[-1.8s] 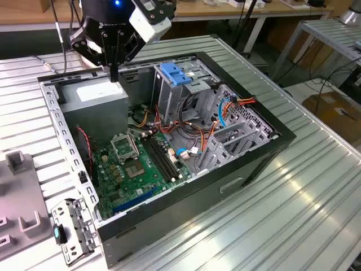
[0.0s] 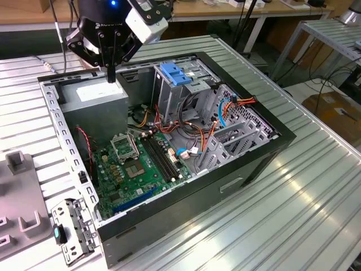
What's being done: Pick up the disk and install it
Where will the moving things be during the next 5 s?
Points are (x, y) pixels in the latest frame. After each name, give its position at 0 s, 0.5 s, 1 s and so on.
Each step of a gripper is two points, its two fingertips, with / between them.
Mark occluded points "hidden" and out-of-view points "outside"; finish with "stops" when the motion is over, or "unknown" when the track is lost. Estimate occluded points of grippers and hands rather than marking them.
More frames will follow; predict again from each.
gripper: (112, 82)/(112, 82) (110, 82)/(110, 82) (108, 83)/(107, 83) (104, 84)/(104, 84) (102, 84)/(102, 84) (100, 85)/(100, 85) (98, 85)/(98, 85) (96, 86)/(95, 86) (93, 87)/(92, 87) (90, 87)/(90, 87) (88, 88)/(87, 88)

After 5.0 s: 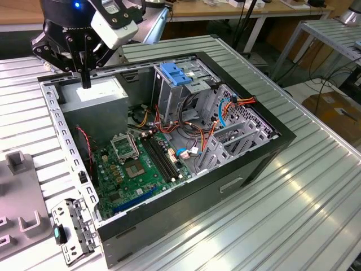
gripper: (88, 88)/(87, 88) (86, 89)/(85, 89) (84, 89)/(83, 89) (81, 90)/(81, 90) (79, 90)/(78, 90) (77, 91)/(76, 91) (74, 91)/(74, 92) (72, 92)/(72, 92) (69, 93)/(68, 93) (66, 94)/(65, 94) (62, 95)/(61, 95)

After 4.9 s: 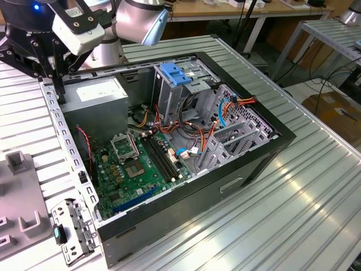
gripper: (62, 94)/(62, 94) (60, 95)/(60, 95) (58, 96)/(58, 96) (56, 96)/(55, 96) (52, 97)/(51, 97) (48, 98)/(48, 98) (45, 99)/(44, 99) (42, 100)/(41, 100) (37, 101)/(36, 101) (33, 102)/(33, 102) (29, 103)/(29, 103)

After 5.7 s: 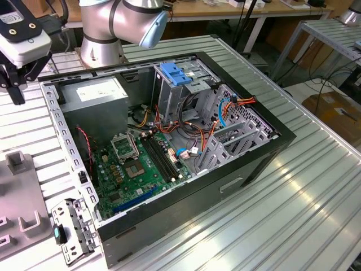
gripper: (22, 105)/(22, 105) (19, 106)/(19, 106) (15, 107)/(15, 107) (12, 108)/(11, 108) (8, 109)/(8, 109) (5, 110)/(4, 110) (2, 111)/(1, 111) outside outside outside outside

